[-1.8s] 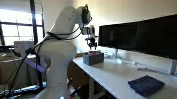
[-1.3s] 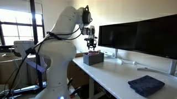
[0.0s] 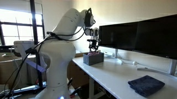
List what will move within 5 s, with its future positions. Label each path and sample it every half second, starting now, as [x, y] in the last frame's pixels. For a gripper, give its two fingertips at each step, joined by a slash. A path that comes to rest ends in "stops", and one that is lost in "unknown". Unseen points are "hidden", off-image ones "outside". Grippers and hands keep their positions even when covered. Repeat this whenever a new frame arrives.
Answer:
gripper: [95, 52]/[91, 51] [96, 54]/[91, 53] [94, 56]/[90, 54] [93, 57]/[88, 56] [94, 55]/[90, 54] [95, 52]/[91, 50] [96, 51]/[92, 49] [96, 51]/[92, 50] [96, 51]/[92, 49] [96, 51]/[92, 49] [98, 57]/[94, 55]

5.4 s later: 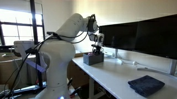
gripper: [99, 58]/[94, 56] [98, 54]/[94, 53] [98, 52]/[94, 50] [96, 51]/[92, 50] [94, 50]/[91, 49] [93, 48]/[90, 47] [92, 48]/[89, 47] [92, 48]/[89, 47] [92, 48]/[89, 47] [93, 48]/[89, 48] [93, 50]/[90, 49]

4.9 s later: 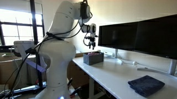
pink floral cloth: [93, 56] [93, 56] [93, 56] [93, 56] [93, 56] [93, 56] [93, 56] [93, 53] [94, 50] [94, 47] [95, 43]
gripper: [93, 50]/[90, 49] [94, 51]/[91, 50] [94, 53]/[91, 52] [93, 55]/[90, 55] [92, 57]/[90, 56] [91, 57]/[90, 57] [91, 55]/[90, 55] [91, 51]/[91, 51] [91, 46]/[91, 45] [92, 40]/[91, 40] [93, 35]/[93, 35]

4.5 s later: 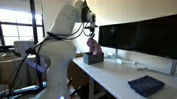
pink floral cloth: [94, 47] [95, 44] [97, 40] [99, 37] [101, 33] [104, 30] [105, 28] [106, 27] [105, 43] [104, 61] [103, 67]
gripper: [92, 41]/[91, 40] [93, 36]/[93, 36] [95, 31]/[94, 31] [96, 25]/[96, 26] [99, 23]/[98, 23] [100, 19]/[100, 19] [101, 16]/[101, 16] [102, 14]/[102, 14] [102, 13]/[102, 14] [100, 14]/[100, 15] [96, 21]/[95, 23]

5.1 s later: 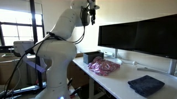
gripper: [94, 24]/[93, 25] [91, 31]/[90, 32] [90, 34]/[89, 35] [89, 35]/[89, 36] [89, 38]/[89, 39] [89, 40]/[89, 41] [89, 39]/[88, 40] [91, 36]/[89, 38] [93, 34]/[89, 37] [93, 34]/[89, 37] [95, 34]/[91, 37]

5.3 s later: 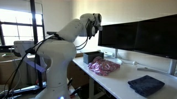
gripper: [93, 37]/[90, 39] [89, 42]/[86, 45] [90, 46]/[88, 48] [90, 48]/[88, 50] [89, 48]/[87, 49] [90, 49]/[88, 50] [93, 50]/[91, 51] [95, 51]/[93, 52] [95, 52]/[94, 53] [95, 54]/[93, 54] [94, 54]/[93, 55]

